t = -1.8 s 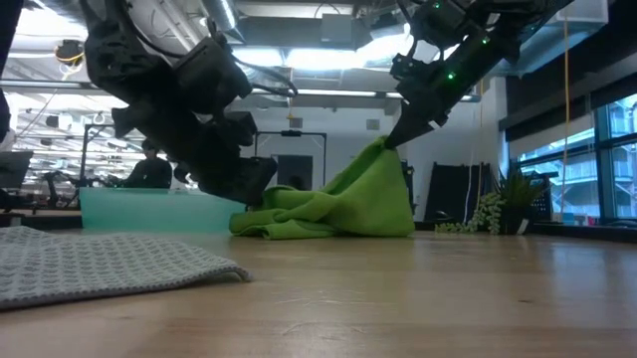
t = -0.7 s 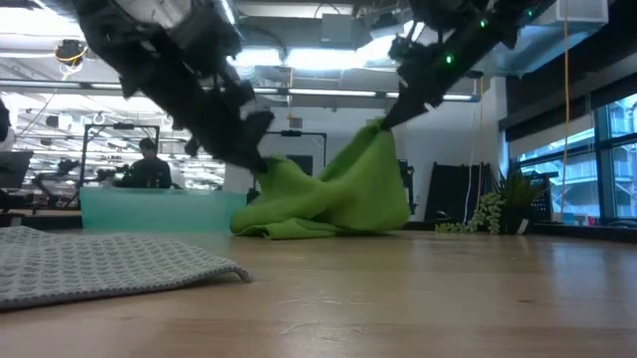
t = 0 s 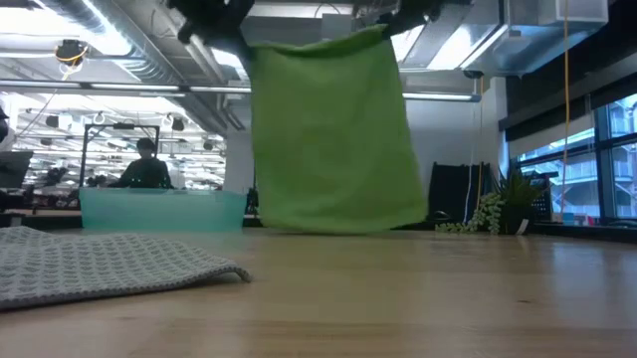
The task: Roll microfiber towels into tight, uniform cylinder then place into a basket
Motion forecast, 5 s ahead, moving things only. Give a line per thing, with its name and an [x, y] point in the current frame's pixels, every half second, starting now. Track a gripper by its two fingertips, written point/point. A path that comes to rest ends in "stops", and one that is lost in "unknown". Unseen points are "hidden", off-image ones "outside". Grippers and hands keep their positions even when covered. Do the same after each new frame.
green microfiber towel: [333, 135] [339, 134] [340, 149] [343, 170] [344, 198] [344, 205] [343, 210] [342, 216] [341, 223] [342, 228] [342, 229]
robot's left gripper: [251, 57]/[251, 57] [270, 52]/[270, 52] [273, 66]/[273, 66] [254, 106]/[254, 106] [231, 170]/[231, 170] [239, 177]/[239, 177] [253, 182]/[253, 182] [264, 192]/[264, 192] [266, 193]/[267, 194] [270, 195]/[275, 197] [269, 220]/[273, 222]
robot's right gripper: [384, 36]/[384, 36] [392, 43]/[392, 43] [415, 89]/[415, 89] [458, 126]/[458, 126] [489, 159]/[489, 159] [465, 173]/[465, 173] [438, 190]/[438, 190] [423, 203]/[423, 203] [413, 196]/[414, 195] [404, 194]/[406, 192] [419, 224]/[416, 225]

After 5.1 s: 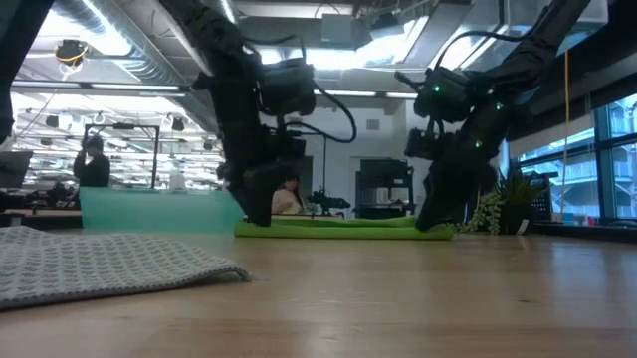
green microfiber towel: [342, 229] [318, 232] [305, 233] [303, 233] [304, 232] [306, 232] [308, 232] [309, 232] [305, 234] [302, 240] [302, 240]
robot's left gripper: [263, 229]/[267, 232] [260, 242]/[262, 243] [289, 189]/[291, 189] [317, 209]/[319, 211] [310, 228]/[312, 232] [304, 218]/[307, 223] [299, 196]/[303, 199] [271, 214]/[273, 217] [276, 238]/[278, 241] [301, 221]/[304, 223] [251, 176]/[254, 178]
robot's right gripper: [420, 231]/[418, 231] [420, 234]/[420, 233] [405, 206]/[405, 205] [389, 219]/[388, 219] [390, 236]/[389, 236] [391, 238]/[390, 237] [392, 238]/[391, 237] [393, 238]/[392, 237] [394, 238]/[393, 237] [383, 220]/[383, 219] [383, 184]/[377, 183]

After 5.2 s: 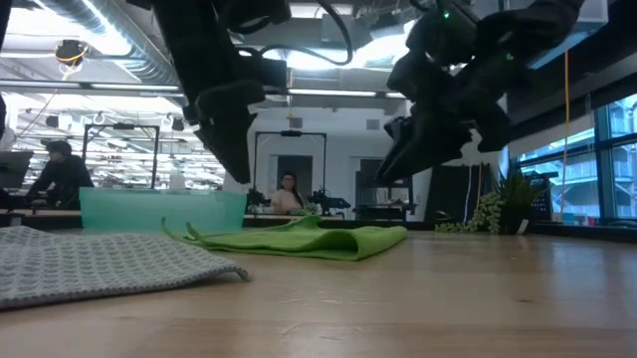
green microfiber towel: [302, 240] [297, 240] [293, 241] [296, 241] [298, 241] [300, 241] [300, 241] [297, 241] [299, 231] [298, 219] [303, 219]
robot's left gripper: [243, 181]/[246, 183] [212, 232]/[216, 234] [212, 242]/[214, 242] [236, 170]/[238, 168] [225, 123]/[226, 121] stops
robot's right gripper: [387, 181]/[379, 180] [375, 230]/[367, 227] [379, 240]/[373, 235] [378, 192]/[369, 187] [425, 174]/[404, 168] [428, 220]/[406, 210] [416, 254]/[395, 241] [406, 270]/[400, 265] [369, 203]/[369, 203] [339, 182]/[339, 182] [356, 192]/[356, 192]

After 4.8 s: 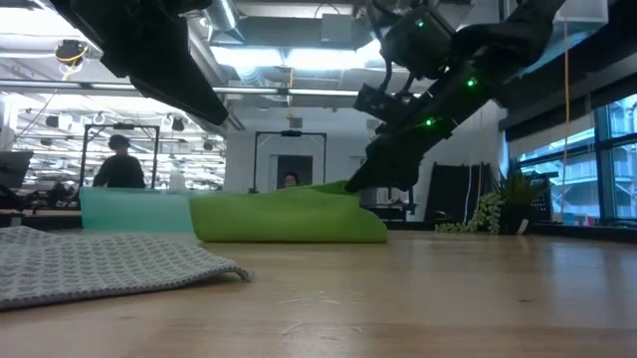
green microfiber towel: [291, 217] [320, 223] [326, 225] [327, 227] [325, 229] [331, 230] [338, 235] stops
robot's left gripper: [223, 121]/[224, 117] [223, 121]/[224, 117] [223, 120]/[224, 117] [225, 121]/[226, 118] [250, 155]/[256, 154] [251, 181]/[256, 181] [243, 180]/[246, 180] [264, 194]/[265, 197] [268, 209]/[269, 215] [267, 212]/[267, 218] [259, 228]/[259, 235]
robot's right gripper: [349, 189]/[349, 189] [369, 201]/[369, 201] [375, 207]/[376, 207] [370, 198]/[376, 194] [377, 213]/[377, 211] [403, 242]/[400, 241] [425, 228]/[416, 228] [407, 209]/[400, 206] [415, 246]/[406, 240] [414, 245]/[402, 237] [416, 246]/[400, 236]

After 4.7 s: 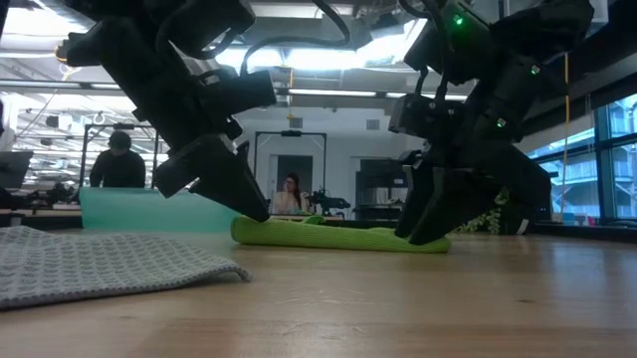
green microfiber towel: [338, 236] [339, 235] [340, 235] [341, 234] [343, 233] [345, 232] [347, 231] [349, 231] stops
robot's left gripper: [266, 213]/[266, 219] [259, 241]/[258, 247] [256, 250]/[256, 250] [267, 217]/[267, 217] [297, 195]/[297, 195] [295, 213]/[295, 213] [290, 234]/[290, 234] stops
robot's right gripper: [416, 246]/[400, 236] [416, 246]/[400, 236] [415, 245]/[404, 239] [413, 244]/[412, 244] [413, 244]/[412, 244] [412, 244]/[412, 244] [413, 244]/[409, 241] [404, 206]/[396, 203] [407, 208]/[400, 207] [408, 226]/[403, 221] [401, 218]/[401, 218]

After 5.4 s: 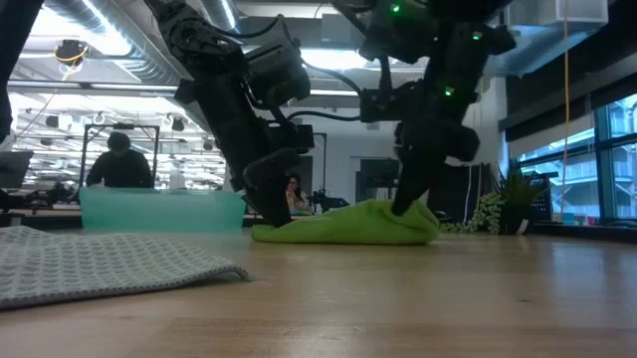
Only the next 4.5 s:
green microfiber towel: [353, 226] [351, 225] [348, 220] [342, 223] [333, 230] stops
robot's left gripper: [287, 238]/[287, 238] [284, 239]/[284, 239] [268, 247]/[268, 247] [264, 249]/[264, 249] [266, 237]/[266, 237] [266, 224]/[266, 224] [266, 216]/[266, 221] [290, 190]/[291, 192] [295, 238]/[296, 243] [293, 241]/[294, 245]
robot's right gripper: [398, 212]/[398, 212] [393, 210]/[393, 210] [404, 195]/[404, 195] [393, 217]/[393, 217] [397, 239]/[397, 239] stops

